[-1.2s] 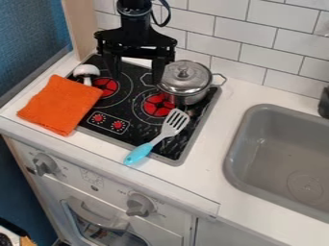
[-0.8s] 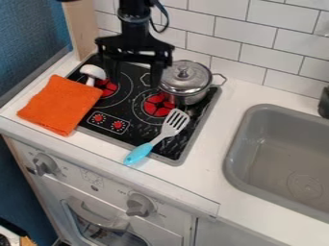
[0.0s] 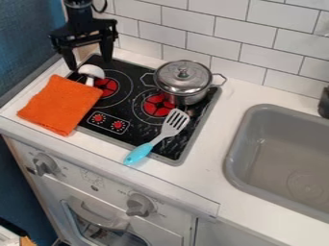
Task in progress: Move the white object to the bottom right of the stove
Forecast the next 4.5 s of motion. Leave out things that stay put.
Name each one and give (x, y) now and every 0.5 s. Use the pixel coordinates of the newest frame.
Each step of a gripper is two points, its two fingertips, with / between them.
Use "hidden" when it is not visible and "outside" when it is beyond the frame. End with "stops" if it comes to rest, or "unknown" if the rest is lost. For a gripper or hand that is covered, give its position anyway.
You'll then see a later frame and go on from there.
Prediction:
white toy mushroom: (91, 73) (87, 73) (86, 73) (83, 71) (88, 64) (106, 55) (145, 82) (172, 120) (188, 148) (195, 156)
black robot gripper: (73, 69)/(107, 61) (76, 80)/(103, 65) (76, 82)/(100, 69) (74, 81)/(97, 70) (78, 72)/(102, 63) (92, 61)/(121, 55) (128, 85)/(163, 89) (153, 124)/(190, 130) (168, 153)/(205, 159) (173, 156)/(212, 166)

